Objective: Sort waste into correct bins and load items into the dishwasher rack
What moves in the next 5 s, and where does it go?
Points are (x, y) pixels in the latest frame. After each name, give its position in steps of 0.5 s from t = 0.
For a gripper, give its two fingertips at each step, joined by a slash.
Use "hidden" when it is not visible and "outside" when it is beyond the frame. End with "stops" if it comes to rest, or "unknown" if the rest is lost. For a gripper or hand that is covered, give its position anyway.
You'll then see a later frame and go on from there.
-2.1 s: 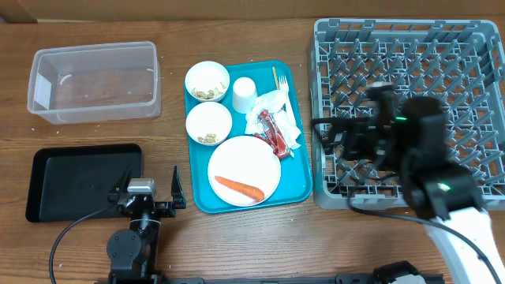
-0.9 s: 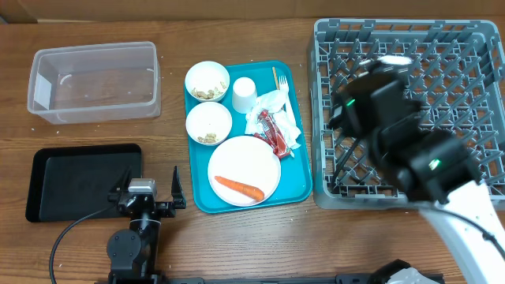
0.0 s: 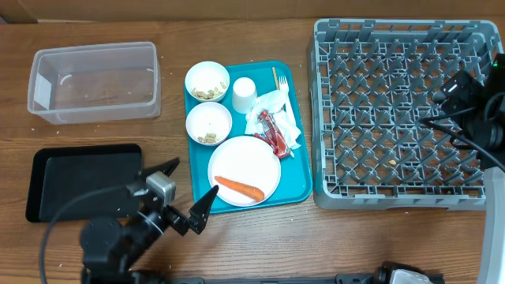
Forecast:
orange carrot: (240, 189) (240, 189) (240, 189) (240, 189) (240, 189) (240, 189) (242, 185) (212, 178) (166, 171) (140, 177) (117, 185)
robot's left gripper: (179, 159)/(216, 185) (204, 139)/(234, 161) (253, 155)/(286, 179) (242, 175)/(275, 160) (236, 189)/(261, 162) (236, 196)/(258, 166) (239, 188)/(249, 174) (243, 181)/(247, 176) (182, 163)/(187, 157) (94, 190)/(95, 183) (94, 207)/(105, 170)

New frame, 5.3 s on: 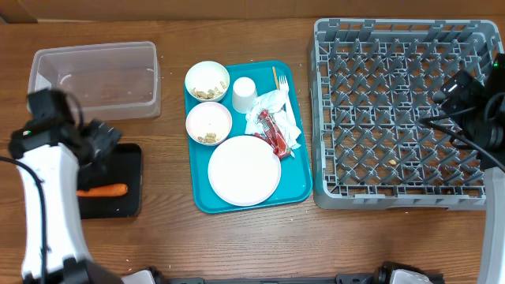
pale pink bowl: (209, 124) hidden hidden hidden hidden hidden (137, 148) (118, 165) (113, 163) (115, 159) (108, 161)
robot's left gripper: (93, 176)/(115, 140) (195, 122)/(234, 115) (218, 116)/(239, 117) (219, 128)/(239, 130) (226, 128)/(229, 128) (217, 120)/(217, 120) (136, 131)/(136, 131) (118, 153)/(118, 152) (111, 152)/(111, 152) (108, 148)/(108, 148) (94, 152)/(94, 152)

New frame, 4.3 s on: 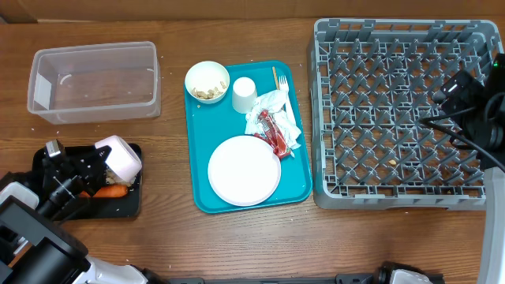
pale pink bowl: (118, 159) (108, 161) (116, 161) (151, 145) (192, 124) (206, 120) (209, 122) stops
robot's left gripper: (110, 148)/(110, 148) (94, 151)/(94, 151) (105, 157)/(105, 157) (156, 141)/(156, 141) (211, 122)/(212, 122) (223, 118)/(223, 118) (214, 119)/(226, 119) (198, 66)/(221, 66) (209, 80)/(233, 80) (208, 84)/(228, 87) (216, 90)/(234, 95)

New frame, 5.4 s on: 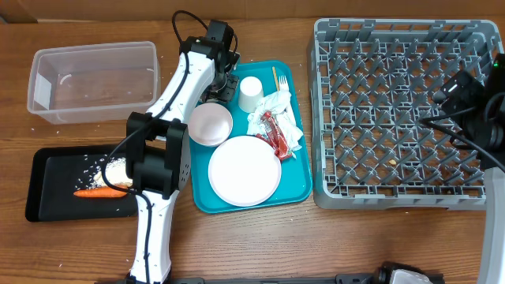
white bowl: hidden hidden (173, 71) (119, 116) (102, 153) (113, 164) (119, 160) (106, 162) (96, 163) (97, 158) (100, 151)
robot's left gripper: (217, 94)/(226, 97) (222, 87)/(222, 87) (195, 62)/(195, 62) (118, 102)/(118, 102) (115, 138)/(115, 138) (108, 146)/(108, 144) (118, 146)/(118, 146) (113, 146)/(113, 146) (87, 152)/(87, 152) (86, 148)/(86, 148) (94, 153)/(94, 153)

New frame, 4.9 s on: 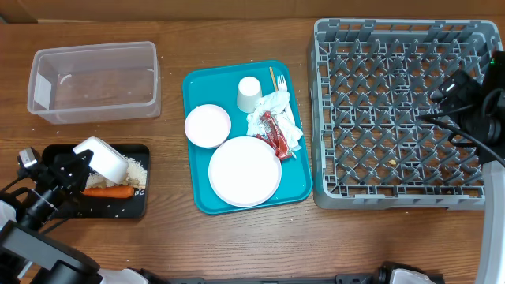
white bowl: (101, 160) (94, 115) (162, 41) (185, 49) (198, 64) (210, 79) (215, 85) stops
robot's left gripper: (92, 152)/(92, 152) (99, 115)/(100, 115) (181, 46)/(181, 46) (210, 53)/(210, 53) (213, 66)/(213, 66) (214, 77)/(220, 76) (201, 72)/(234, 70) (208, 77)/(245, 74) (166, 109)/(210, 102) (229, 105)/(269, 98) (264, 130)/(296, 120)

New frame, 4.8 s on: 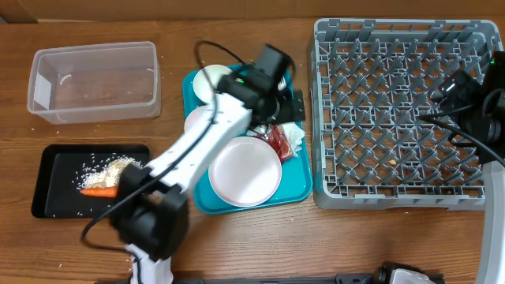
red snack wrapper: (275, 136) (275, 137) (275, 139) (260, 137) (188, 98) (101, 89) (95, 85) stops
crumpled white napkin: (275, 121) (276, 124) (276, 124) (274, 125) (274, 125) (274, 125) (274, 125) (274, 125) (274, 125) (274, 125) (277, 132)
robot's left gripper: (265, 120)/(300, 112) (261, 129)/(291, 117) (272, 128)/(276, 127) (262, 128)/(262, 128) (155, 70)/(155, 70) (72, 97)/(97, 67) (113, 76)/(141, 55) (226, 100)/(264, 101) (249, 111)/(284, 115) (253, 115)/(278, 118) (257, 130)/(257, 130)

